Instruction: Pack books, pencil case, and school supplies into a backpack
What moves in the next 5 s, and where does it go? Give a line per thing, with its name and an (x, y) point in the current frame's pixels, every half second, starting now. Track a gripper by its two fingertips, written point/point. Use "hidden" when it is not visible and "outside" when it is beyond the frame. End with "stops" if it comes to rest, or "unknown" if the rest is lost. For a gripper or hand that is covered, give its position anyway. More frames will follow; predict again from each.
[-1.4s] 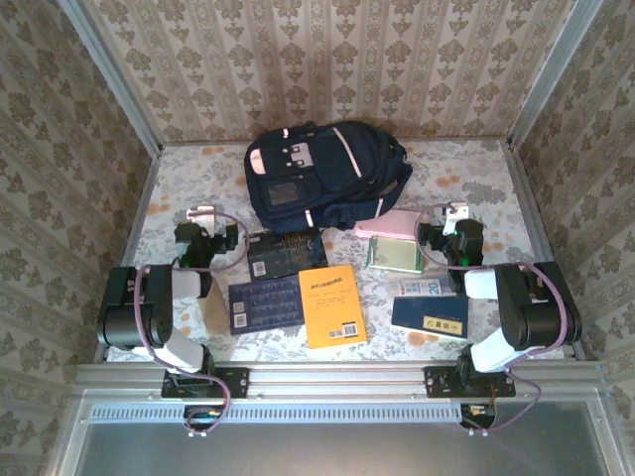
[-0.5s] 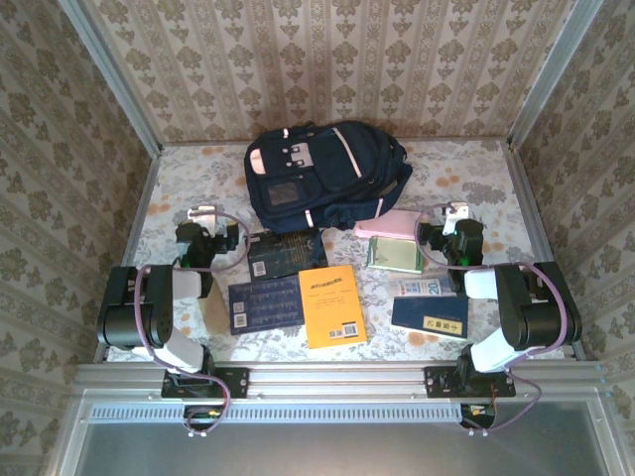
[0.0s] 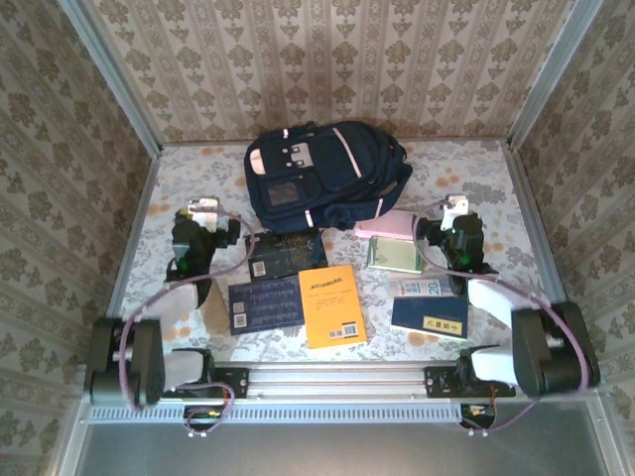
navy backpack: (325, 176) (325, 176) (325, 176) (325, 176) (321, 176) (298, 176) (288, 194) stops
left gripper: (235, 216)/(183, 211) (245, 227)/(210, 217) (255, 238)/(237, 224) (264, 248)/(260, 229) (259, 243)/(255, 224) (257, 246)/(253, 226) stops
right gripper: (419, 218)/(470, 213) (409, 200)/(450, 204) (400, 182)/(429, 195) (392, 167)/(411, 187) (390, 178)/(399, 187) (354, 174)/(359, 179) (341, 236)/(344, 241) (345, 217)/(348, 224) (337, 203)/(343, 212) (333, 199)/(343, 209) (332, 198)/(342, 205)

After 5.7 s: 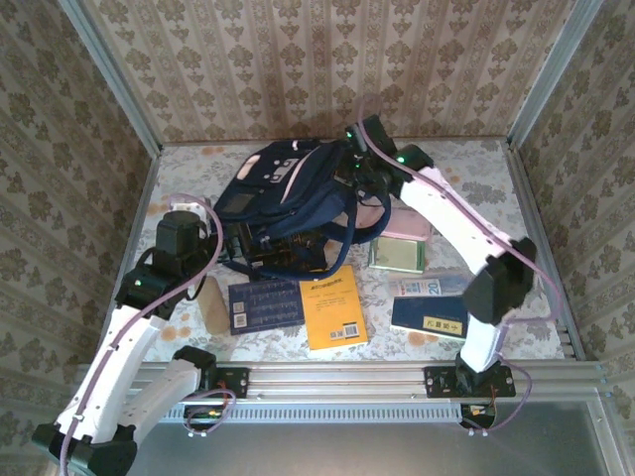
navy backpack: (290, 193) (315, 222) stops
left gripper: (252, 244)/(248, 224) (257, 244)/(253, 225) (254, 244)/(250, 224) (251, 244)/(246, 224) (248, 244)/(243, 223) (247, 244)/(242, 223) (250, 244)/(243, 224) (256, 246)/(249, 226) (257, 250)/(253, 232) (254, 254)/(252, 241) (253, 254)/(251, 240)
right gripper: (335, 176)/(342, 181) (371, 230)/(377, 237) (330, 248)/(336, 256) (282, 269)/(289, 278) (253, 278)/(262, 289) (250, 274)/(259, 284) (263, 275)/(274, 289) (282, 279)/(291, 295) (283, 277)/(290, 291) stops

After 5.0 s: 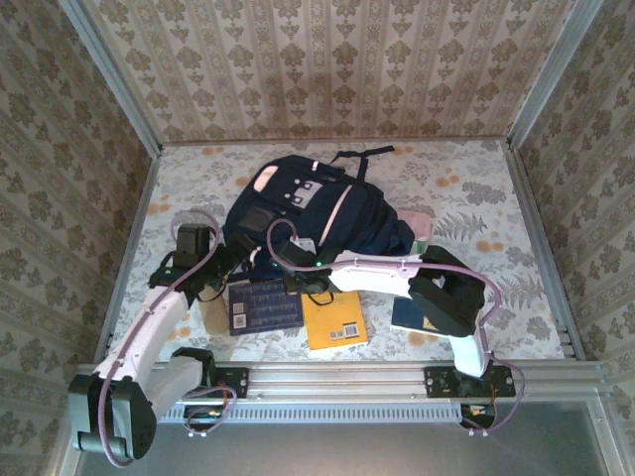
left gripper: (253, 254)/(251, 240) (257, 262)/(261, 248) (257, 264)/(262, 255) (257, 262)/(262, 254) (261, 253)/(265, 246) (258, 227)/(258, 221) (252, 223)/(253, 215) (261, 255)/(266, 243) (266, 273)/(274, 259) (265, 270)/(273, 257) (261, 265)/(267, 253)
right gripper: (283, 277)/(289, 290) (294, 274)/(300, 287) (296, 275)/(301, 287) (320, 281)/(325, 289) (343, 274)/(348, 281) (330, 267)/(335, 275) (306, 267)/(311, 275) (300, 275)/(305, 283) (301, 280)/(306, 288) (314, 275)/(319, 283) (331, 263)/(337, 271)

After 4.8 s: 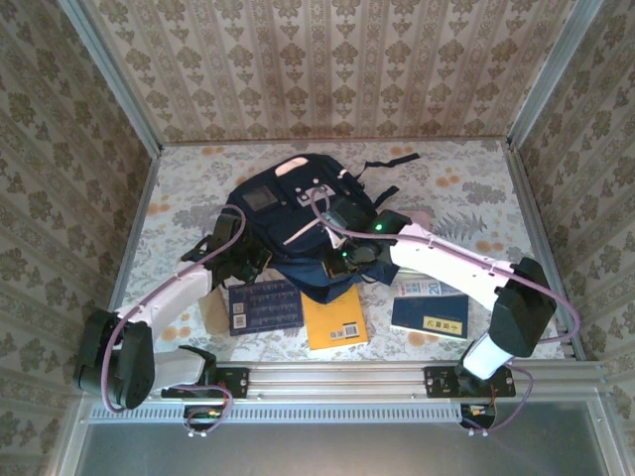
navy backpack: (306, 220) (300, 219) (285, 218) (280, 220) (281, 220) (283, 219) (284, 219) (279, 219) (274, 217) (269, 210) (265, 201)
yellow book: (333, 306) (333, 306) (329, 309) (328, 309) (328, 309) (328, 309) (327, 309) (322, 312) stops
dark blue book with QR codes: (266, 306) (266, 306) (258, 311) (258, 311) (258, 311) (258, 311) (257, 312) (250, 315) stops
tan glasses case: (211, 304) (211, 304) (209, 305) (209, 305) (209, 305) (209, 305) (208, 306) (201, 310) stops
left gripper: (264, 268)/(271, 256) (256, 262)/(262, 250) (233, 231)/(232, 224) (223, 285)/(239, 247) (251, 291)/(266, 256) (261, 283)/(268, 266) (255, 272)/(260, 259) (242, 265)/(248, 252) (232, 256)/(238, 242) (231, 247)/(238, 233) (233, 240)/(240, 225)
right gripper: (323, 266)/(329, 275) (342, 258)/(347, 266) (301, 258)/(305, 266) (274, 270)/(279, 278) (274, 272)/(279, 281) (280, 274)/(285, 282) (292, 268)/(298, 276) (311, 258)/(317, 266) (327, 240)/(331, 247) (336, 215)/(340, 222) (342, 189)/(346, 195)

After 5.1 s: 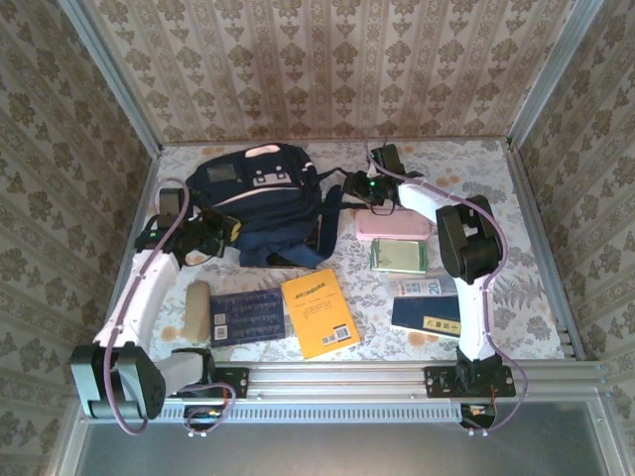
navy backpack: (265, 200) (280, 199) (290, 198) stops
yellow book: (320, 313) (320, 313) (320, 313) (320, 313) (321, 313) (325, 310) (324, 307) (323, 304) (322, 302) (325, 299) (329, 297)
left gripper: (233, 239)/(240, 224) (259, 245)/(275, 224) (272, 268)/(296, 244) (279, 301)/(300, 279) (289, 313)/(307, 294) (295, 308)/(312, 292) (298, 304)/(312, 291) (302, 299)/(310, 290) (304, 295)/(310, 289) stops
right gripper: (343, 185)/(347, 191) (355, 205)/(358, 214) (353, 245)/(356, 257) (343, 282)/(347, 294) (341, 294)/(345, 305) (342, 296)/(346, 306) (345, 294)/(351, 304) (349, 291)/(358, 302) (350, 288)/(364, 300) (341, 290)/(359, 303) (335, 290)/(347, 299)

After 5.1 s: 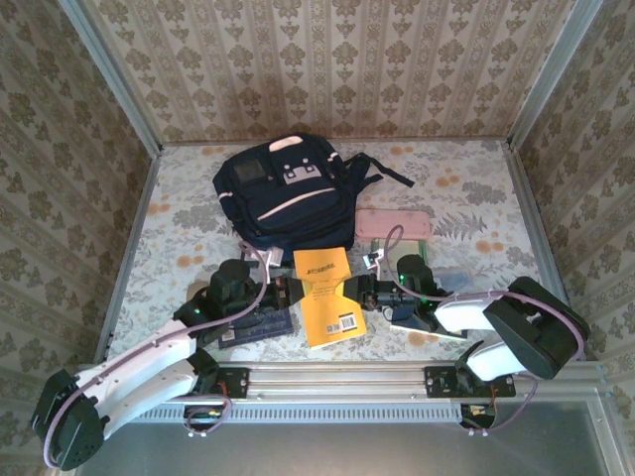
yellow book: (329, 297) (341, 295) (342, 293) (339, 290) (336, 287) (337, 282) (326, 258) (315, 230) (325, 215) (357, 208) (393, 212)
left gripper: (308, 293)/(313, 288) (303, 290)/(308, 283) (304, 285)/(309, 278) (307, 278)/(312, 271) (311, 272)/(315, 264) (308, 270)/(311, 263) (298, 249)/(301, 243) (287, 232)/(287, 221) (292, 219)/(290, 203) (312, 199)/(305, 181) (331, 190)/(325, 174)
right gripper: (334, 290)/(344, 297) (348, 290)/(355, 295) (351, 288)/(357, 293) (352, 285)/(358, 290) (352, 282)/(358, 287) (352, 277)/(358, 282) (348, 261)/(356, 268) (349, 240)/(359, 261) (350, 231)/(360, 251) (373, 223)/(379, 238) (403, 225)/(407, 238)

